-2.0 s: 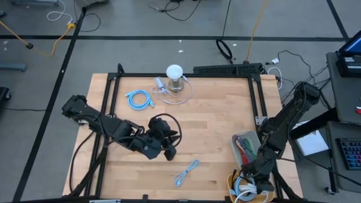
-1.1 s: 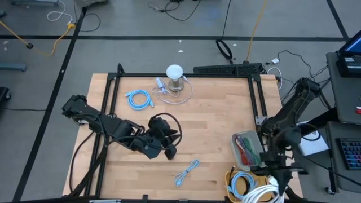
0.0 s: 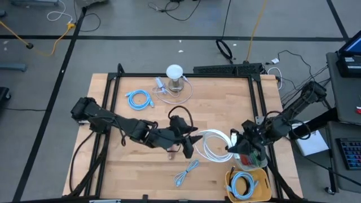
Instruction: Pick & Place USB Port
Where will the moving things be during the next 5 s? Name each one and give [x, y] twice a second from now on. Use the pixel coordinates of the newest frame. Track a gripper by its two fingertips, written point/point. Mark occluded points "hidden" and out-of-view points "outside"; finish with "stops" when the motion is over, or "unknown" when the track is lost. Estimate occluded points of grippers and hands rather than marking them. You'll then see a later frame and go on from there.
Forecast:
white coiled cable: [215, 145] [215, 145] [214, 145] [212, 144] [204, 158] [201, 165] [209, 154] [212, 156] [214, 158] [222, 165] [232, 175]
robot's left gripper: [198, 129]/[203, 137] [205, 131]/[208, 139] [210, 135]/[211, 137] [206, 146]/[206, 146] [200, 154]/[200, 154] [198, 159]/[198, 160] [206, 148]/[206, 148] [210, 152]/[210, 152] [209, 154]/[209, 157] [206, 147]/[207, 158] [189, 147]/[190, 156]
robot's right gripper: [228, 150]/[226, 149] [224, 153]/[222, 152] [223, 148]/[221, 147] [235, 141]/[222, 135] [222, 127]/[221, 121] [222, 136]/[222, 130] [221, 149]/[220, 143] [214, 159]/[213, 154] [217, 159]/[216, 158] [226, 159]/[226, 159] [241, 178]/[241, 178]

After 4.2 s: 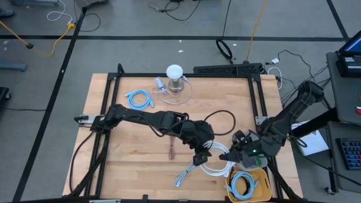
white coiled cable: [215, 159] [226, 169] [236, 179] [245, 184] [248, 185] [248, 186] [248, 185] stops
clear plastic container: [249, 151] [249, 151] [249, 151] [249, 151] [249, 151] [249, 151] [248, 150] [244, 143] [242, 140] stops
robot's left gripper: [209, 149]/[211, 156] [199, 145]/[200, 156] [186, 151]/[186, 160] [182, 148]/[183, 156] [182, 149]/[183, 155] [182, 148]/[183, 156] [182, 147]/[183, 155] [182, 147]/[183, 155] [181, 146]/[182, 154] [151, 125]/[155, 130] [141, 134]/[146, 135]
robot's right gripper: [219, 158]/[219, 157] [235, 161]/[234, 161] [239, 181]/[239, 181] [252, 182]/[252, 181] [255, 182]/[255, 181] [253, 186]/[256, 181] [254, 180]/[258, 174] [249, 164]/[254, 157] [234, 160]/[238, 153] [213, 145]/[212, 136] [209, 133]/[211, 127]

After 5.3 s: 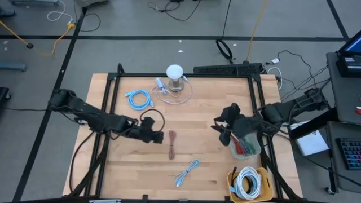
brown bundled cable: [171, 145] [171, 145] [171, 145] [171, 145] [172, 145] [186, 131] [194, 127] [203, 128] [209, 131] [221, 135] [237, 137]
robot's left gripper: [158, 138]/[163, 139] [170, 143]/[174, 144] [166, 141]/[171, 143] [168, 140]/[173, 142] [170, 145]/[174, 146] [187, 131]/[187, 131] [195, 122]/[195, 122] [204, 129]/[205, 129] [209, 129]/[210, 130] [190, 130]/[194, 135] [182, 125]/[185, 128]
robot's right gripper: [211, 126]/[213, 120] [210, 125]/[212, 119] [210, 127]/[213, 121] [211, 130]/[213, 123] [211, 131]/[213, 125] [204, 134]/[206, 129] [204, 126]/[204, 124] [203, 124]/[203, 121] [203, 124]/[203, 123] [214, 125]/[214, 125] [240, 129]/[240, 129]

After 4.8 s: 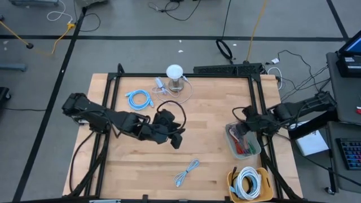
brown bundled cable: [237, 137] [237, 138] [237, 138] [237, 138] [238, 139] [238, 140] [239, 141] stops
robot's left gripper: [181, 125]/[185, 129] [182, 125]/[185, 128] [178, 125]/[183, 129] [178, 126]/[181, 129] [178, 126]/[181, 129] [178, 127]/[181, 130] [178, 128]/[181, 131] [178, 132]/[181, 135] [178, 170]/[180, 174] [186, 164]/[189, 170] [182, 170]/[184, 175]
robot's right gripper: [236, 127]/[236, 127] [242, 131]/[243, 130] [241, 133]/[245, 131] [240, 129]/[243, 127] [237, 127]/[237, 127] [238, 130]/[238, 130] [239, 135]/[240, 135] [230, 136]/[230, 136] [219, 137]/[219, 137] [218, 134]/[219, 131] [217, 133]/[218, 130]

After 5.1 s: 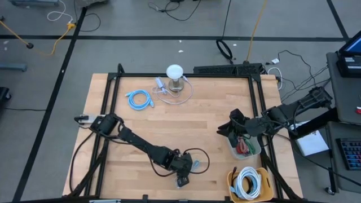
light blue bundled cable: [187, 173] [187, 173] [189, 174] [188, 171] [190, 150] [197, 130] [203, 129] [205, 130] [212, 133] [230, 137] [238, 140]
robot's left gripper: [182, 170]/[184, 175] [185, 172]/[187, 177] [187, 174]/[187, 175] [188, 170]/[188, 170] [188, 151]/[188, 151] [196, 130]/[196, 130] [202, 128]/[202, 128] [204, 129]/[204, 129] [204, 133]/[205, 134] [185, 139]/[189, 144] [185, 139]/[188, 144]
robot's right gripper: [217, 132]/[218, 129] [217, 132]/[218, 129] [216, 132]/[218, 129] [216, 132]/[218, 129] [212, 135]/[213, 133] [209, 135]/[208, 133] [206, 129]/[205, 126] [202, 128]/[201, 127] [201, 128]/[201, 128] [224, 129]/[224, 129] [236, 137]/[236, 137]

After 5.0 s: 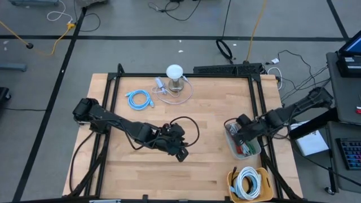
blue coiled cable: [139, 100] [139, 100] [139, 100] [139, 100] [139, 100] [139, 100] [141, 109] [144, 125] stops
robot's left gripper: [185, 139]/[188, 144] [185, 139]/[188, 143] [167, 122]/[171, 125] [139, 105]/[142, 108] [139, 100]/[142, 106] [136, 98]/[141, 104] [138, 109]/[138, 109] [145, 128]/[145, 128] [143, 132]/[144, 136] [144, 132]/[145, 140] [146, 136]/[146, 138]
robot's right gripper: [236, 137]/[236, 136] [236, 139]/[237, 138] [221, 134]/[223, 131] [217, 129]/[216, 125] [207, 129]/[208, 125] [202, 122]/[203, 119] [202, 120]/[203, 117] [202, 128]/[204, 127] [196, 129]/[198, 128] stops

